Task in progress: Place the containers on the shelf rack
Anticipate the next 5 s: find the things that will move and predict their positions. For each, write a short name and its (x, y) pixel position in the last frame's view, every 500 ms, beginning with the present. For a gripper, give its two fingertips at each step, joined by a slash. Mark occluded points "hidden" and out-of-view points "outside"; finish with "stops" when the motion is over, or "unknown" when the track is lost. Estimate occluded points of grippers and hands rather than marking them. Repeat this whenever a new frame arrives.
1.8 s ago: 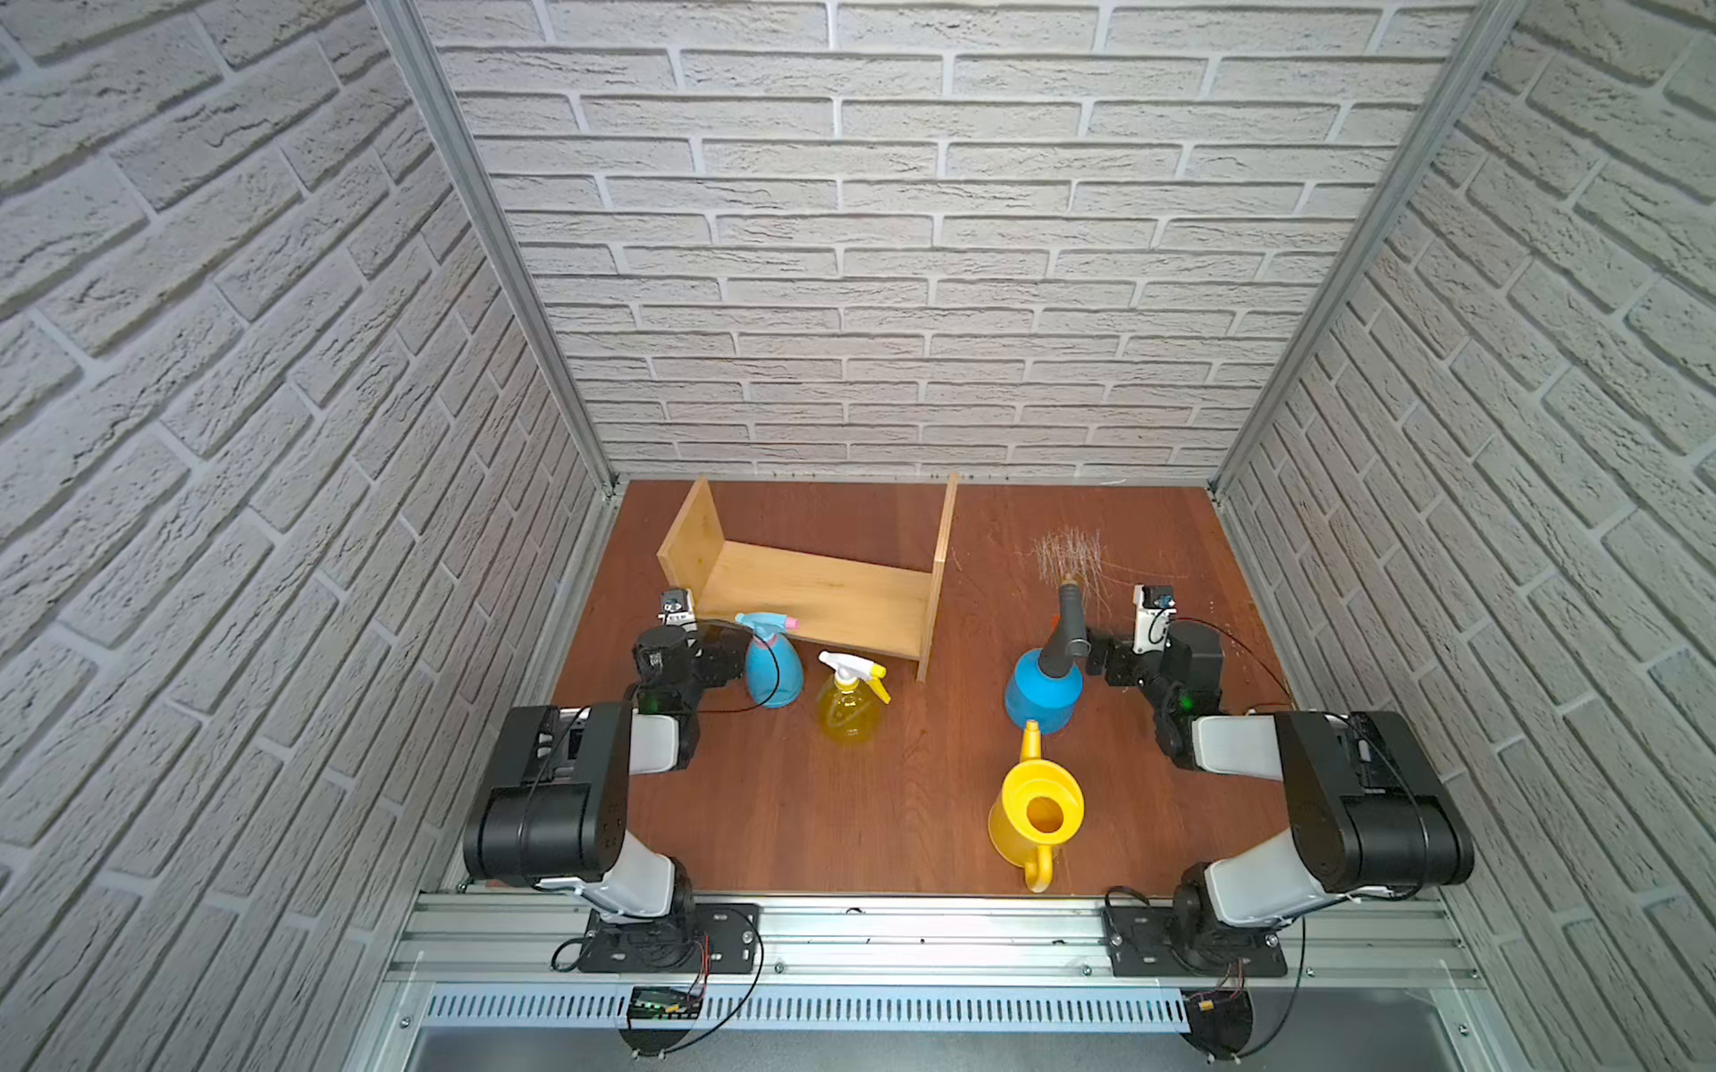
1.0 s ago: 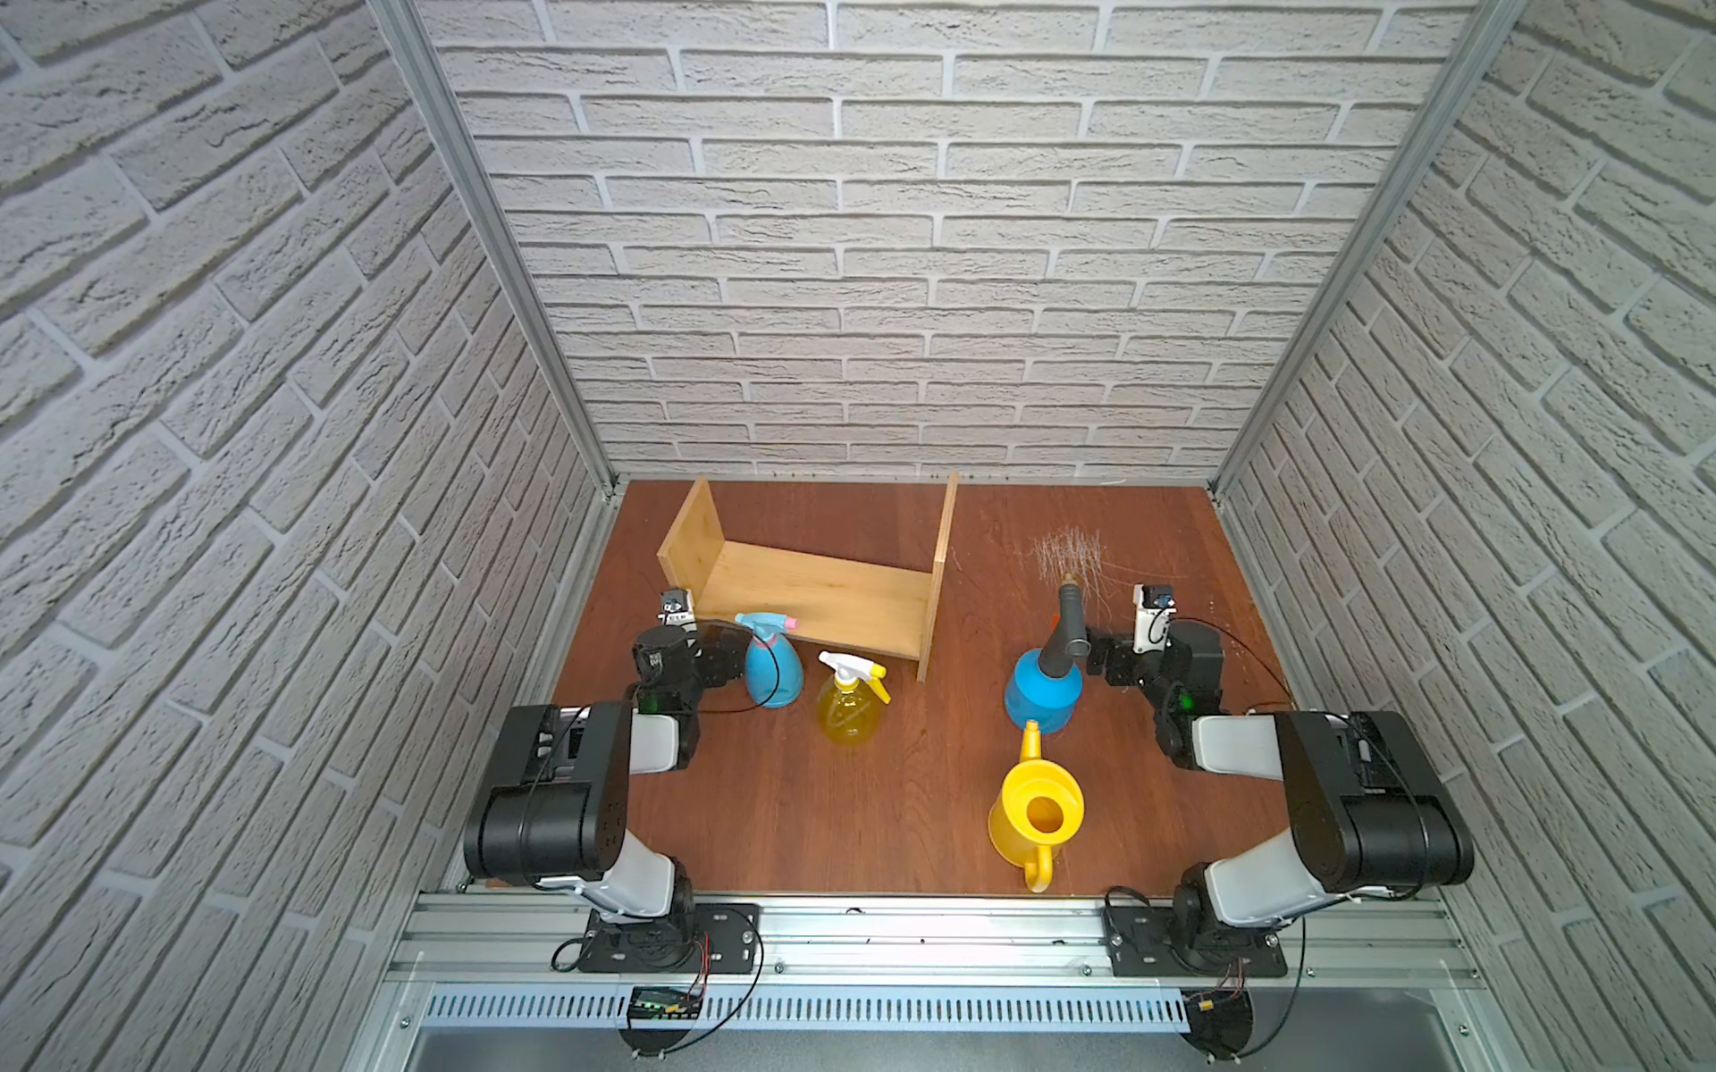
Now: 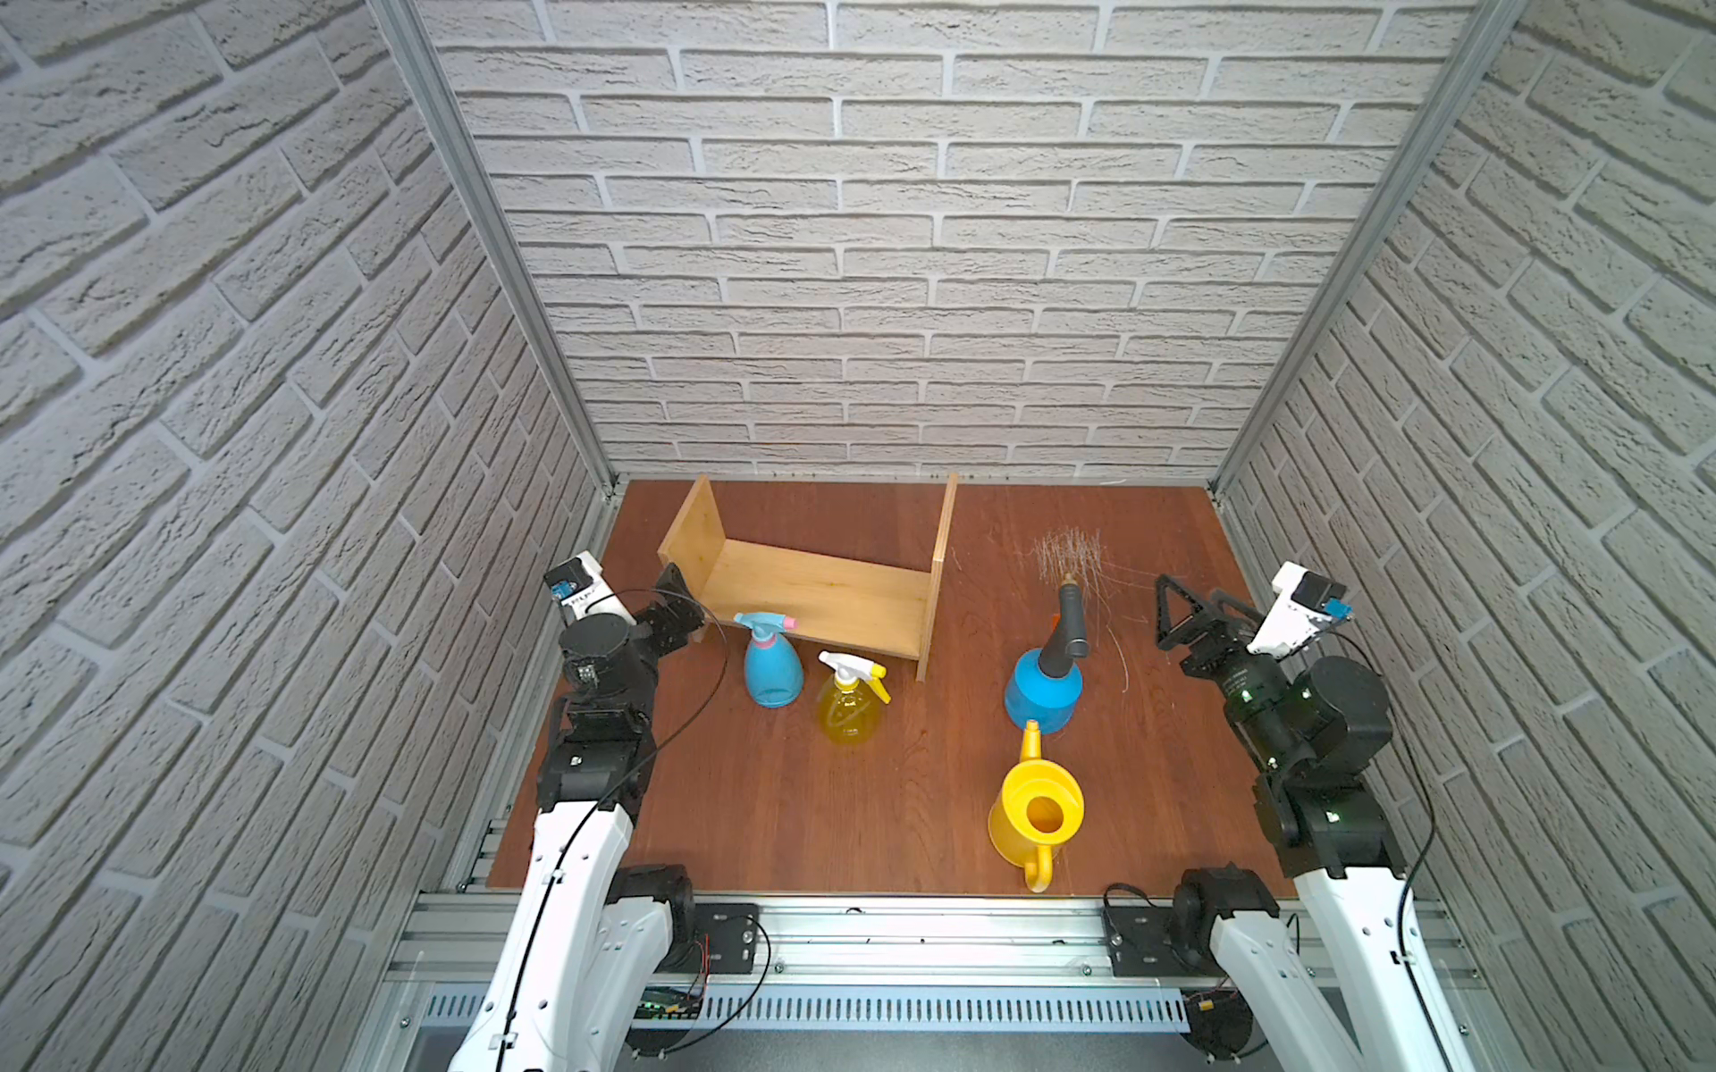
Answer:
wooden shelf rack: (810, 579) (810, 579) (810, 579) (810, 579) (813, 579) (840, 575) (878, 570) (896, 568) stops
robot's left gripper: (610, 597)/(673, 566) (774, 561)/(823, 547) (889, 559)/(960, 578) (917, 533)/(962, 537) (938, 552)/(961, 555) (981, 552)/(999, 555) (1035, 527)/(1054, 529) (1015, 538)/(1061, 549) (888, 614)/(946, 647) (839, 585)/(898, 601) (811, 599)/(870, 616)
robot's right gripper: (1160, 577)/(1211, 592) (1089, 629)/(1124, 613) (1080, 639)/(1114, 618) (1070, 639)/(1104, 618) (1070, 637)/(1106, 617) (1075, 636)/(1111, 616) (1124, 634)/(1175, 627) (1116, 633)/(1168, 629) (1105, 645)/(1150, 625) (1055, 677)/(1075, 629) (1009, 713)/(1022, 655)

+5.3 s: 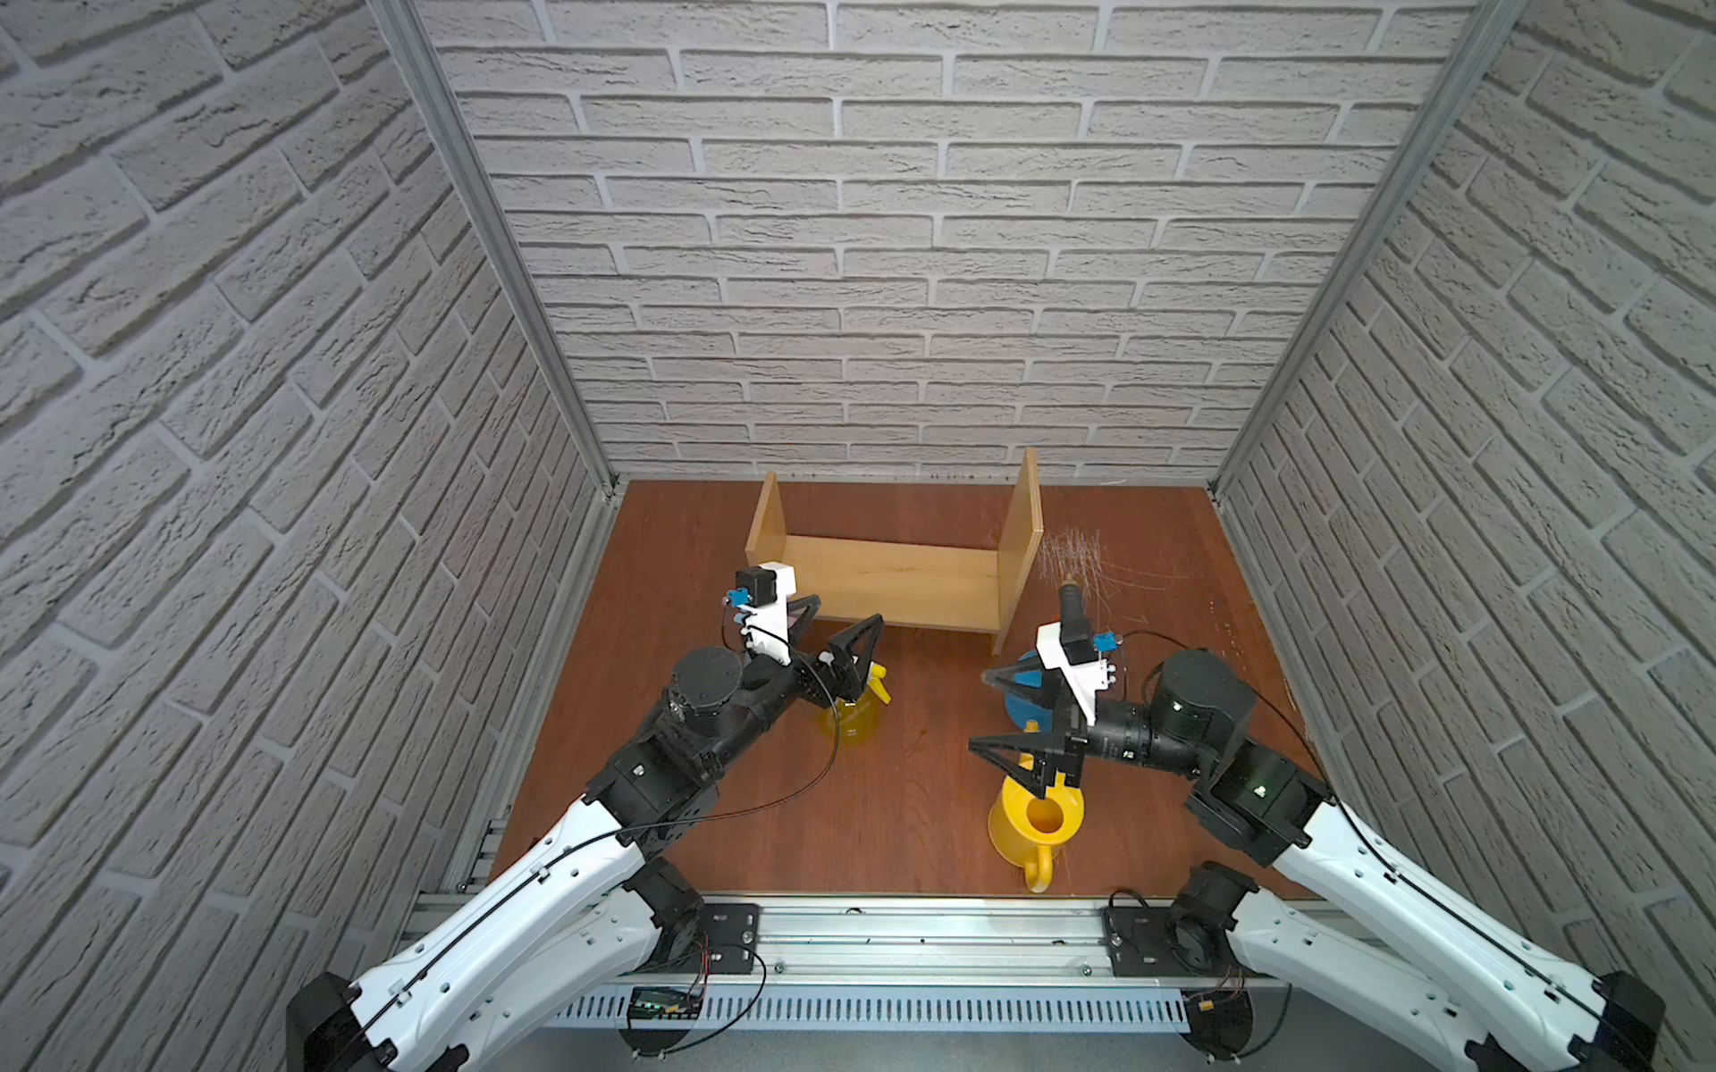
yellow spray bottle: (853, 699) (853, 699) (853, 699) (840, 719) (863, 732) (889, 745) (897, 767) (898, 779) (899, 787) (901, 797) (903, 807)
robot's left gripper: (821, 598)/(878, 620) (806, 600)/(863, 623) (791, 600)/(849, 619) (764, 604)/(823, 619) (790, 607)/(848, 631) (880, 617)/(921, 649) (894, 632)/(920, 657) (926, 681)/(940, 701) (929, 697)/(943, 728) (942, 730)/(946, 743) (941, 731)/(945, 745)
robot's right gripper: (970, 743)/(983, 678) (908, 779)/(930, 707) (859, 714)/(892, 666) (853, 689)/(863, 676) (878, 697)/(884, 686) (955, 719)/(958, 705) (958, 726)/(958, 714) (958, 734)/(957, 722) (960, 735)/(958, 723) (964, 745)/(961, 733) (965, 749)/(959, 729)

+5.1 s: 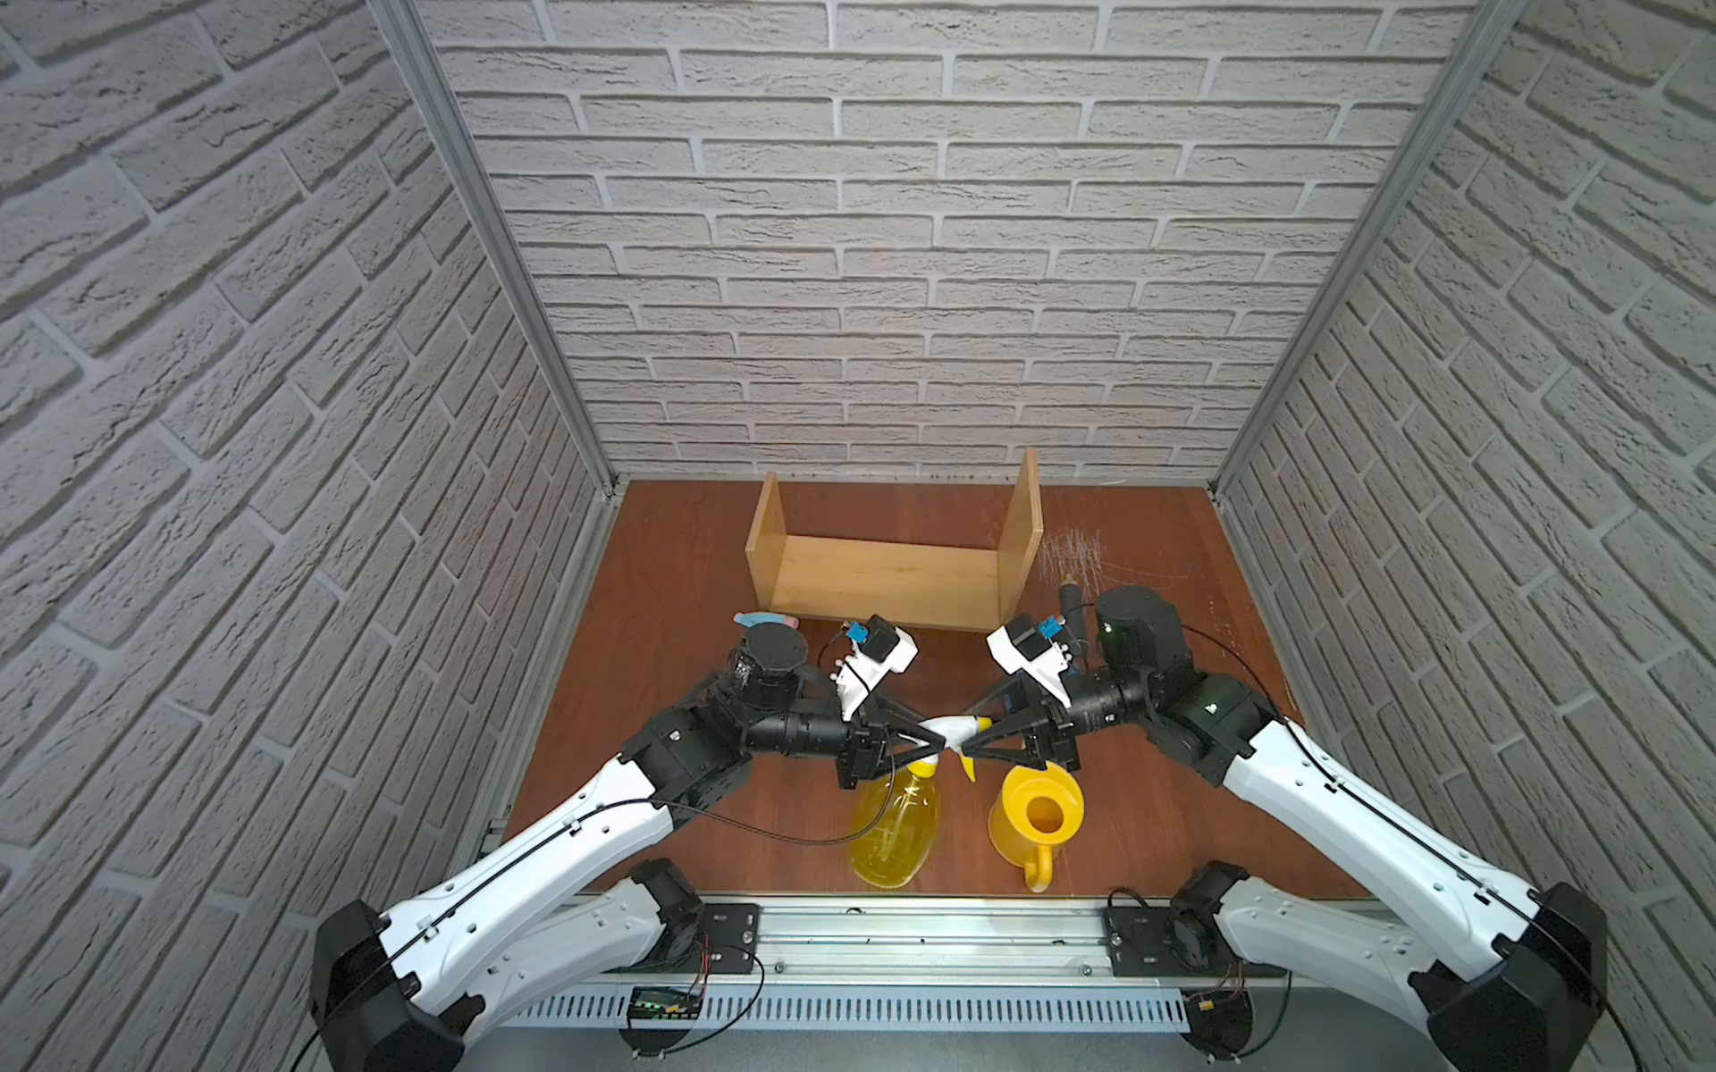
yellow spray bottle: (904, 809) (898, 740) (925, 638) (944, 575) (958, 541) stops
robot's left gripper: (939, 728)/(943, 741) (910, 664)/(919, 677) (934, 567)/(948, 576) (944, 496)/(958, 502) (963, 482)/(976, 487) (969, 470)/(982, 474) (968, 473)/(990, 480) (953, 477)/(997, 489) (942, 461)/(993, 476) (904, 488)/(949, 502) (872, 589)/(913, 611)
robot's right gripper: (964, 750)/(957, 723) (1004, 732)/(1013, 676) (1061, 706)/(1095, 651) (1071, 698)/(1108, 646) (1072, 699)/(1110, 646) (1074, 700)/(1112, 646) (1074, 701)/(1112, 646) (1073, 701)/(1111, 647) (1069, 701)/(1107, 646) (1033, 708)/(1062, 648) (1040, 680)/(1075, 635)

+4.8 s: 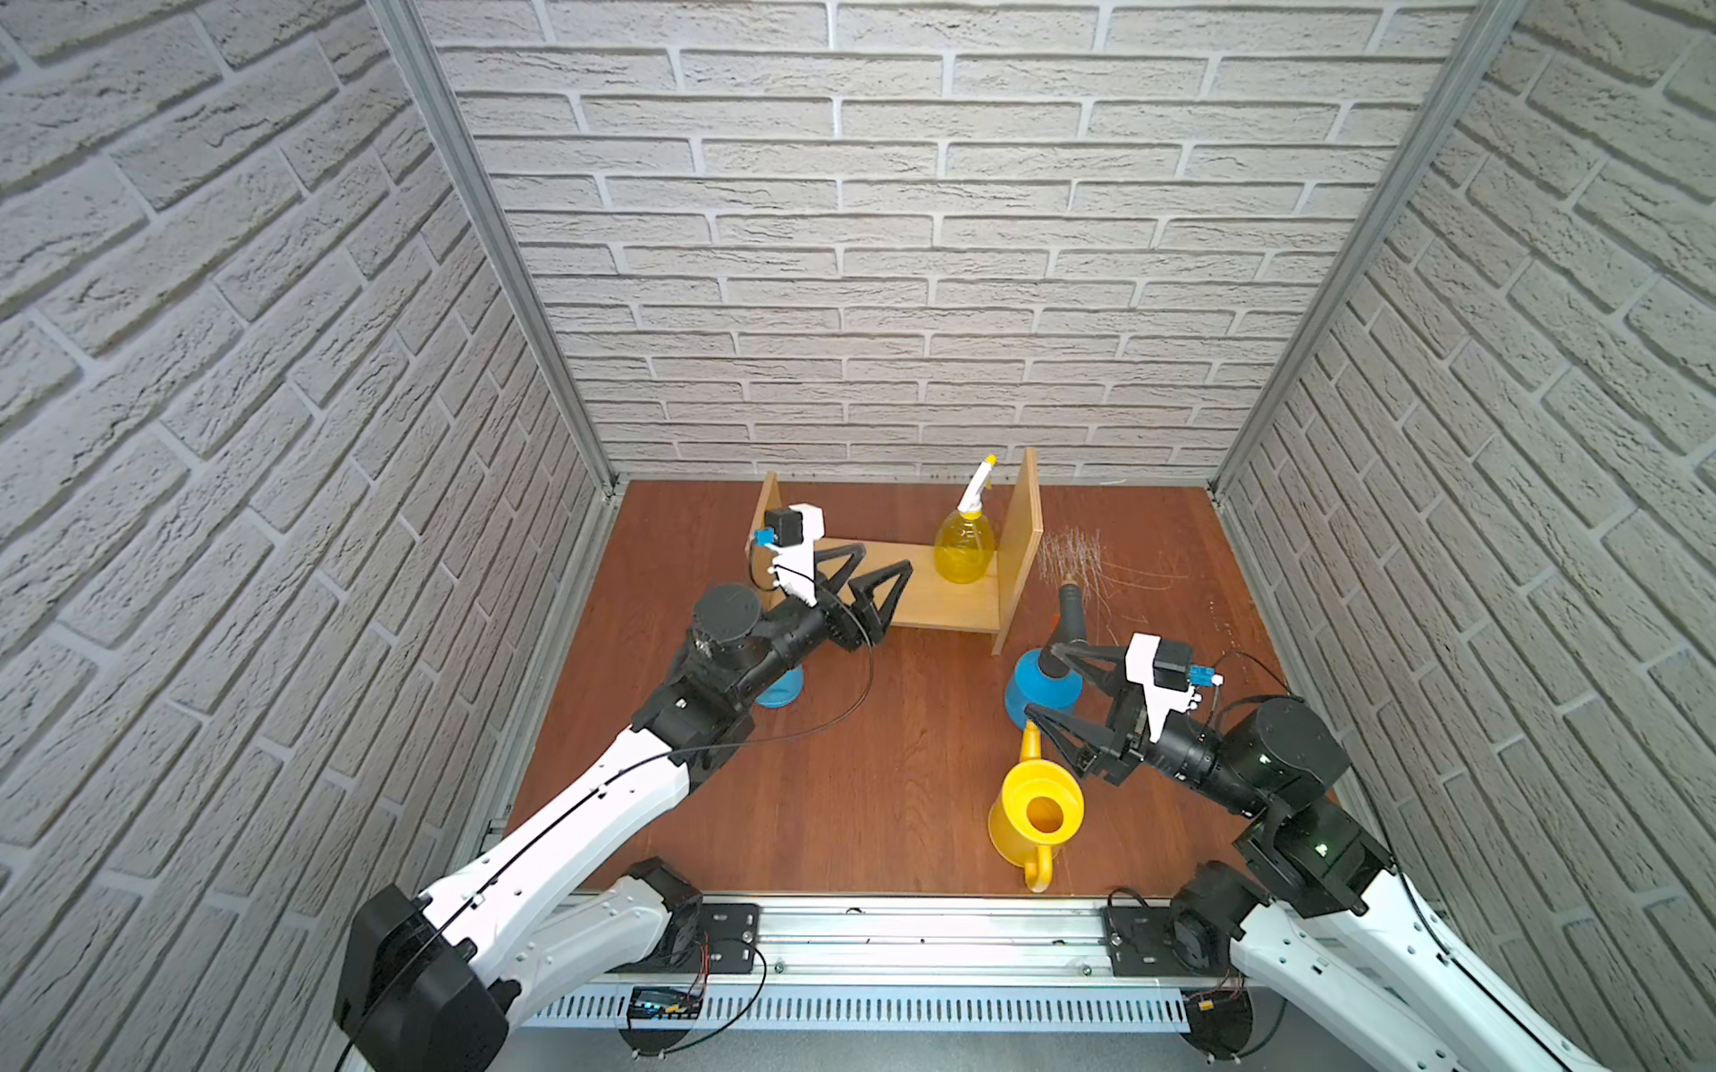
blue sprayer with dark grey head: (1051, 667) (1052, 668) (1053, 669) (1054, 670) (1049, 674) (1046, 673) (1000, 693) (958, 715) (940, 735) (930, 745) (924, 750)
robot's left gripper: (864, 545)/(906, 566) (902, 635)/(943, 674) (899, 635)/(943, 674) (899, 635)/(943, 674) (898, 635)/(942, 674) (893, 635)/(937, 675) (890, 639)/(938, 686) (891, 635)/(933, 683) (916, 653)/(941, 701) (954, 681)/(964, 722) (964, 697)/(969, 718)
robot's right gripper: (1026, 707)/(1053, 649) (1080, 642)/(1123, 623) (1065, 636)/(1120, 628) (1068, 633)/(1101, 630) (1061, 637)/(1085, 634) (1072, 640)/(1096, 635) (1009, 673)/(1026, 658) (994, 676)/(1001, 657) (985, 671)/(980, 649) (988, 686)/(979, 665) (988, 690)/(980, 668)

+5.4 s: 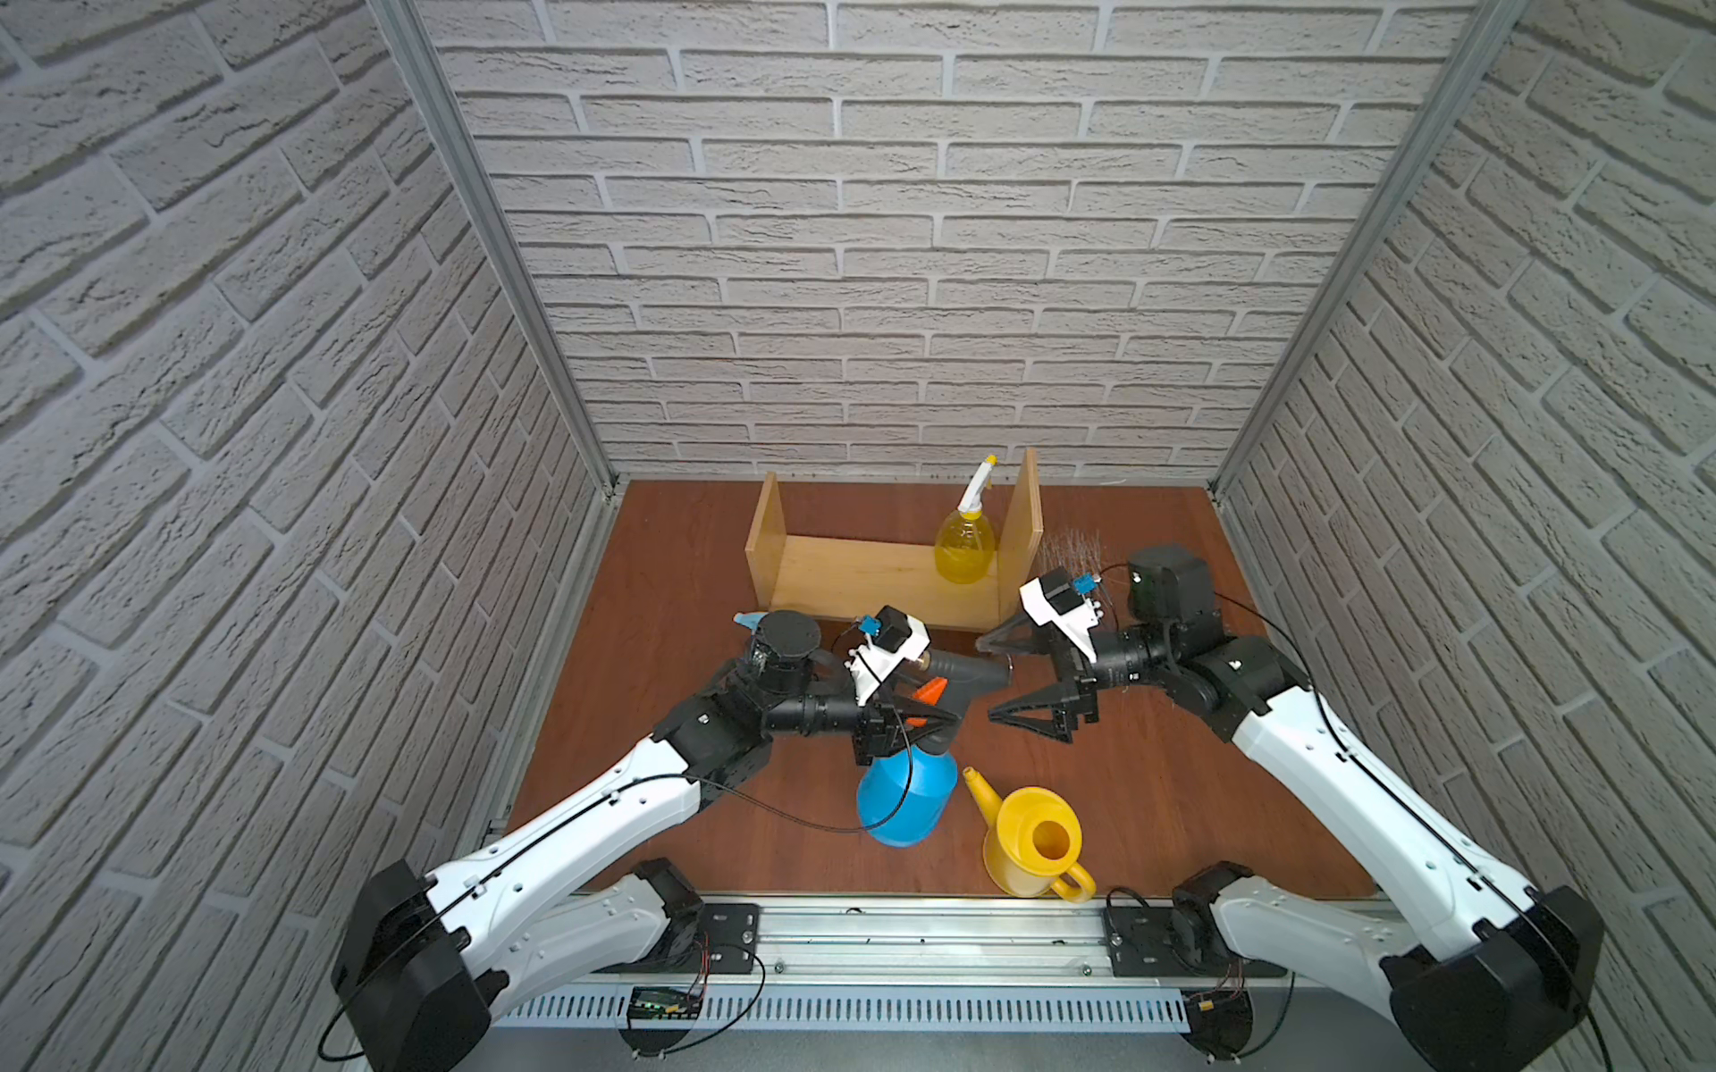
blue sprayer with dark grey head: (920, 753) (879, 718) (861, 678) (856, 630) (853, 580) (850, 530) (848, 515) (845, 508) (840, 515) stops
robot's left gripper: (948, 694)/(955, 716) (888, 664)/(902, 686) (846, 620)/(865, 635) (879, 570)/(899, 583) (867, 492)/(888, 502) (846, 475)/(866, 481) (839, 459)/(858, 464) (831, 456)/(850, 461) (817, 449)/(857, 458) (797, 447)/(852, 462) (819, 470)/(870, 496)
robot's right gripper: (990, 712)/(980, 646) (1067, 680)/(1115, 622) (1100, 646)/(1161, 628) (1093, 642)/(1154, 627) (1081, 642)/(1140, 626) (1078, 644)/(1136, 626) (1074, 645)/(1132, 626) (1074, 644)/(1132, 626) (1074, 645)/(1132, 626) (1074, 645)/(1132, 626) (1059, 650)/(1112, 626)

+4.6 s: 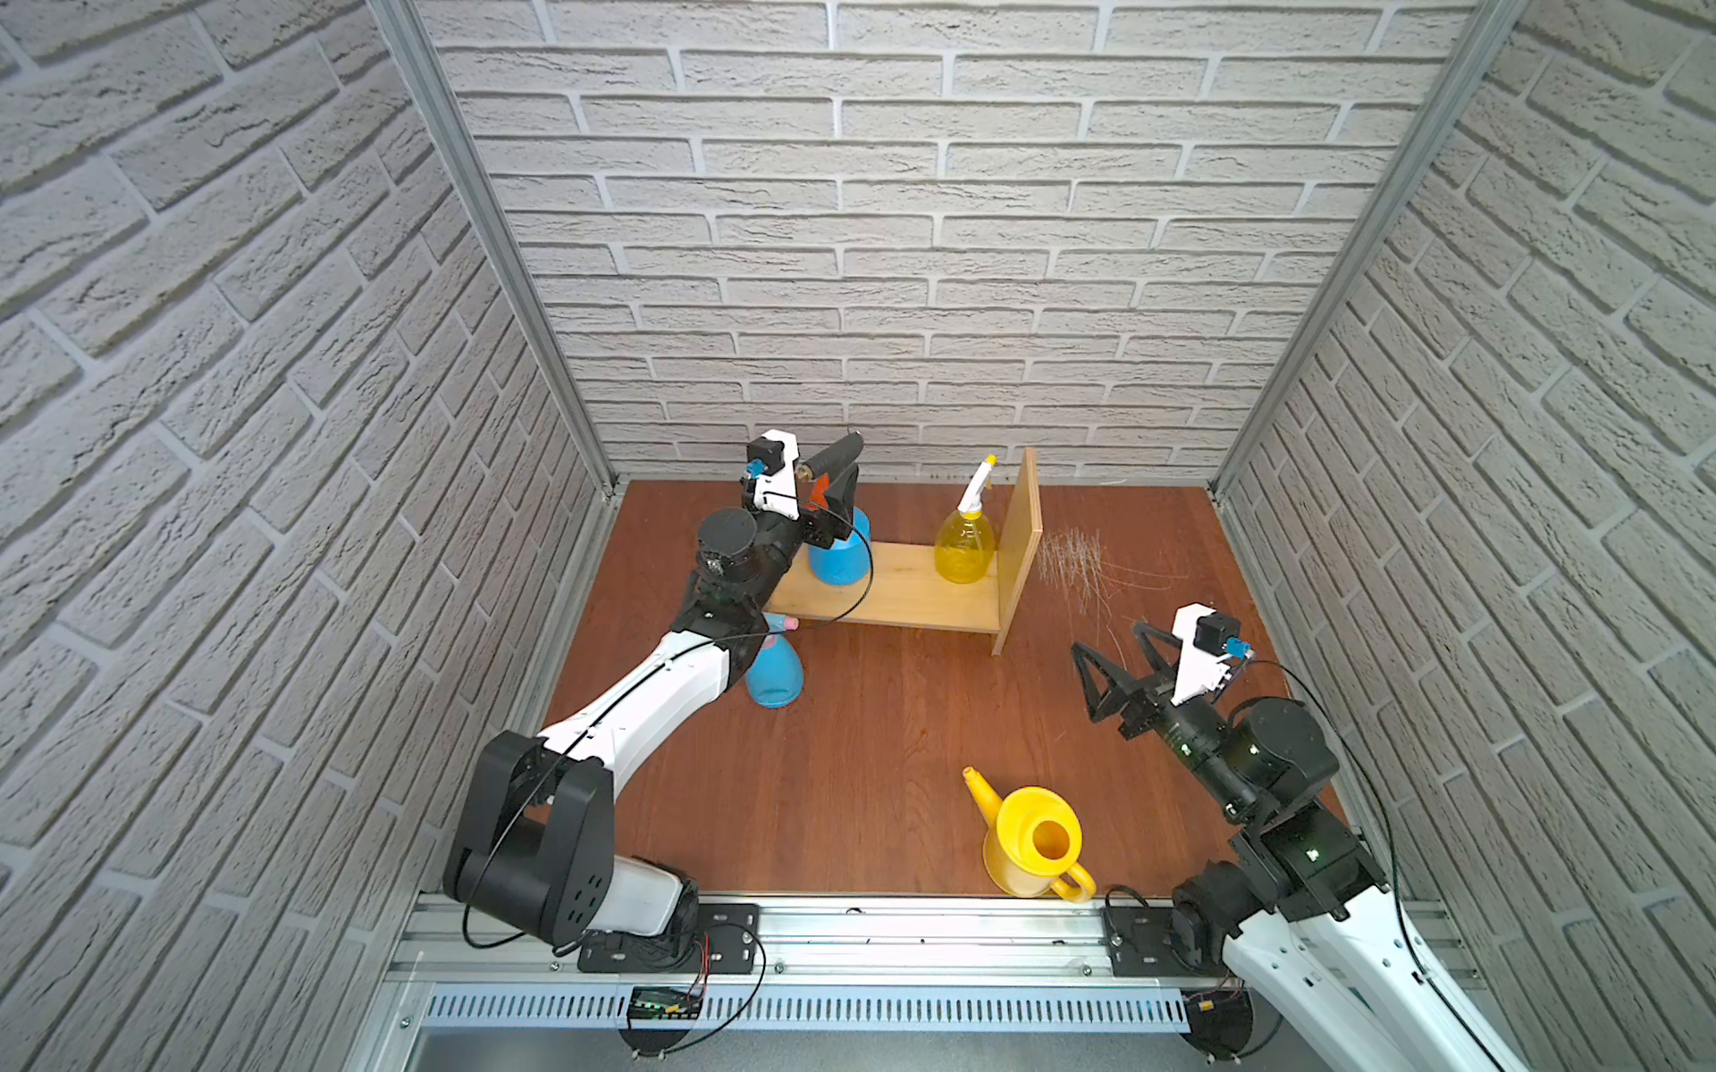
light blue spray bottle with pink collar: (772, 662) (772, 662) (772, 662) (772, 662) (772, 662) (772, 662) (772, 662) (814, 675) (855, 689) (925, 734) (912, 753)
robot's left gripper: (795, 449)/(850, 464) (851, 499)/(897, 532) (865, 586)/(915, 629) (731, 643)/(789, 663) (710, 652)/(768, 667) (685, 659)/(740, 672) (685, 660)/(740, 672) (685, 660)/(741, 672) (769, 653)/(824, 693) (870, 661)/(915, 713) (909, 677)/(934, 730)
robot's right gripper: (1074, 645)/(1131, 626) (1045, 654)/(1095, 627) (983, 713)/(1007, 654) (922, 767)/(937, 693) (808, 690)/(831, 621) (770, 659)/(798, 608) (759, 643)/(777, 613) (772, 644)/(778, 634) (887, 654)/(893, 641) (966, 701)/(969, 689) (957, 712)/(958, 699)

